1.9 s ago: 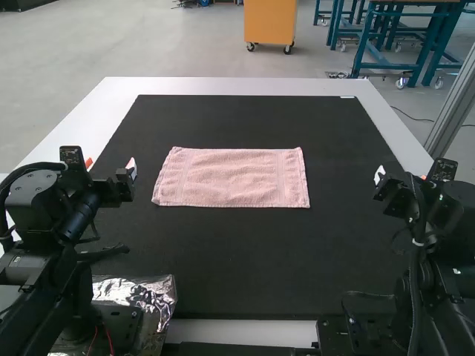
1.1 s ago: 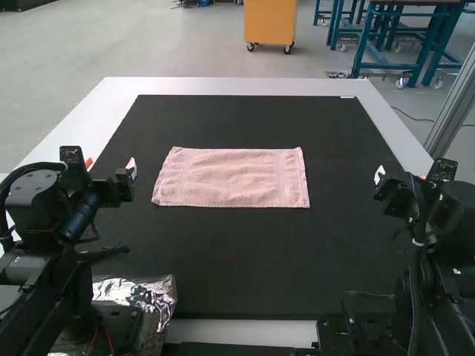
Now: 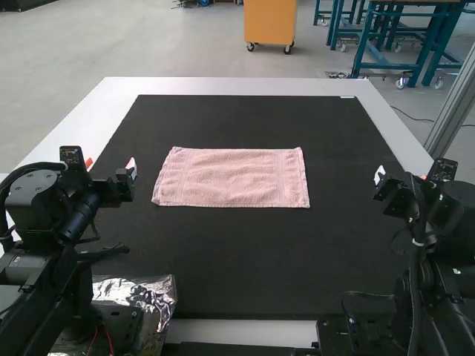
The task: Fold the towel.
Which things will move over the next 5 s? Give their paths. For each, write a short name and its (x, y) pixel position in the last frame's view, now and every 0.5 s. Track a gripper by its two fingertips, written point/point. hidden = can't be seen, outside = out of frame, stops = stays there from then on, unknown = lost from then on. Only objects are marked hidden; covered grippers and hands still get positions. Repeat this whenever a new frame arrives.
robot's left gripper: (90, 165)/(130, 163) (90, 165)/(130, 163) (90, 165)/(130, 163) (90, 165)/(130, 162) (90, 165)/(130, 163) (90, 165)/(130, 162) (83, 152)/(127, 154) (59, 125)/(110, 131) (60, 73)/(110, 75) (121, 151)/(154, 152) (131, 158)/(162, 159)
robot's right gripper: (381, 168)/(423, 174) (381, 168)/(423, 174) (381, 168)/(423, 174) (381, 168)/(423, 174) (374, 170)/(416, 172) (374, 170)/(416, 172) (380, 159)/(424, 161) (393, 136)/(449, 124) (399, 80)/(455, 70) (336, 142)/(368, 140) (299, 157)/(327, 154)

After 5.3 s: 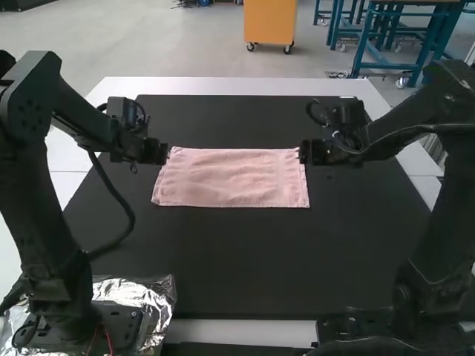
pink towel: (232, 178) (232, 178) (232, 178) (232, 178) (233, 178) (233, 178) (233, 178) (233, 183) (233, 190) stops
robot's left gripper: (137, 154)/(166, 156) (144, 154)/(171, 156) (147, 155)/(174, 157) (149, 159)/(173, 161) (166, 159)/(166, 159) (165, 153)/(165, 153) (160, 153)/(160, 153) (154, 159)/(154, 159) (153, 179)/(153, 179) (137, 190)/(162, 191) (130, 172)/(162, 172)
robot's right gripper: (297, 153)/(324, 149) (293, 160)/(318, 155) (290, 161)/(314, 156) (291, 160)/(312, 155) (300, 158)/(300, 158) (301, 148)/(301, 148) (307, 148)/(307, 148) (311, 158)/(311, 158) (312, 182)/(312, 182) (302, 198)/(325, 196) (300, 183)/(326, 180)

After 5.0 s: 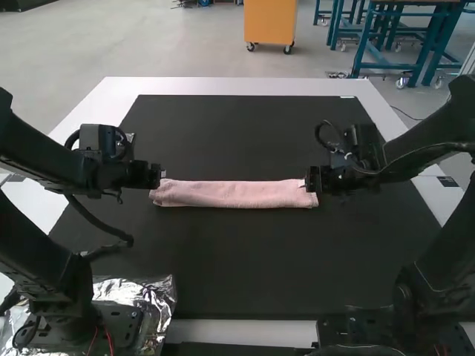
pink towel: (234, 194) (234, 194) (237, 193) (239, 191) (232, 189) (226, 188) (217, 187) (210, 188) (207, 189) stops
robot's right gripper: (300, 183)/(326, 180) (296, 190)/(322, 187) (305, 189)/(305, 189) (316, 160)/(316, 160) (270, 160)/(270, 160) (238, 169)/(238, 169) (212, 175)/(212, 175) (198, 175)/(198, 175) (174, 174)/(187, 168) (167, 159)/(181, 154) (203, 143)/(203, 143)

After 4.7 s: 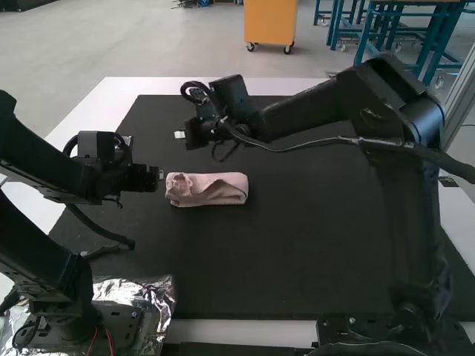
robot's left gripper: (127, 172)/(159, 173) (126, 172)/(158, 173) (116, 169)/(150, 172) (114, 160)/(149, 163) (111, 132)/(147, 135) (96, 94)/(138, 99) (36, 65)/(94, 70) outside/(61, 63) (45, 93)/(101, 98) (89, 140)/(134, 150) (97, 163)/(137, 165)
robot's right gripper: (176, 132)/(176, 132) (206, 154)/(206, 154) (205, 168)/(205, 168) (197, 183)/(197, 183) (212, 98)/(222, 96) (284, 11)/(318, 10) (374, 41)/(421, 38) (431, 59)/outside (391, 97)/(448, 89) (375, 140)/(422, 139) (372, 168)/(415, 170)

